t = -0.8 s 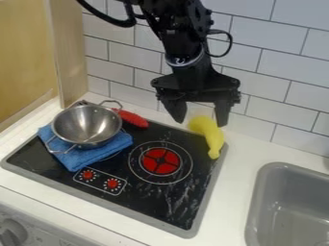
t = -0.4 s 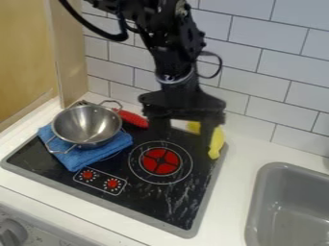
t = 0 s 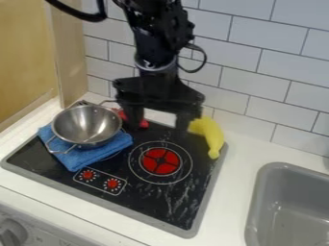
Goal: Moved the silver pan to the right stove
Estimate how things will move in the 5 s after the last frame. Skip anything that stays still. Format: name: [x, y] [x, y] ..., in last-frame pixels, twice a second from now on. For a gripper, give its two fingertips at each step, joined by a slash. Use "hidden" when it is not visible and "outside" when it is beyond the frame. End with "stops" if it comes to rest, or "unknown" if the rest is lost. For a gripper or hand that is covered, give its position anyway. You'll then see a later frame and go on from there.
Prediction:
silver pan: [86, 126] [86, 126] [86, 126] [80, 125] [72, 128] [67, 132] [97, 132] [135, 132] [174, 131] [179, 141] [185, 151]
blue folded cloth: [84, 140] [84, 140] [84, 140] [80, 139] [75, 141] [70, 144] stops
black robot gripper: [135, 129]/[180, 139] [105, 126]/[147, 135] [91, 135]/[130, 144] [91, 136]/[115, 141] [94, 136]/[108, 140] [93, 138]/[103, 141] [123, 139]/[132, 142] [161, 138]/[170, 143] [199, 138]/[208, 144] [201, 149]/[215, 159] [203, 161]/[223, 174]

